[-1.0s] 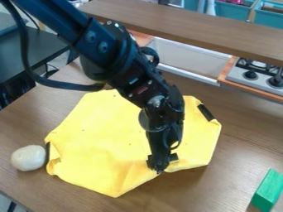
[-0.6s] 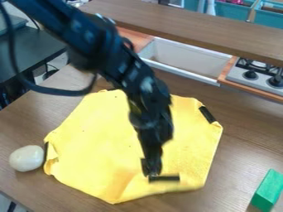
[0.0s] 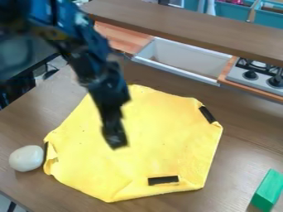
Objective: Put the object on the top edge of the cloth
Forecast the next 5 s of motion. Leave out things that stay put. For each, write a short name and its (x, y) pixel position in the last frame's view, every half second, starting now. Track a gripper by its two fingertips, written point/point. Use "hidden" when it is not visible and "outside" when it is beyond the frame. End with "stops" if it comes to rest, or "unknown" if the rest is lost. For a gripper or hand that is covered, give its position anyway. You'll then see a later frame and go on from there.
white egg-shaped object: (27, 158) (27, 158) (27, 158) (27, 158) (27, 158) (28, 158) (54, 146) (86, 131) (118, 116) (133, 107) (135, 102)
black robot gripper: (119, 147)/(109, 135) (62, 151)/(53, 139) (25, 155)/(17, 143) (8, 163)/(3, 150) (15, 168)/(13, 152) (23, 170)/(27, 153) (54, 158)/(54, 141) (89, 142)/(86, 127) (125, 127)/(118, 112) (142, 117)/(131, 104) (145, 112)/(133, 99)

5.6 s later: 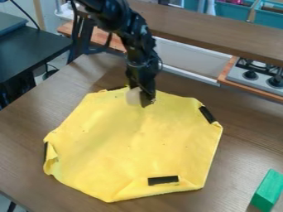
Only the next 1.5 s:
white egg-shaped object: (138, 96) (123, 112) (102, 120) (83, 135)
black robot gripper: (148, 105)/(135, 92) (130, 122)/(119, 108) (107, 131)/(99, 116) (87, 149)/(81, 133)

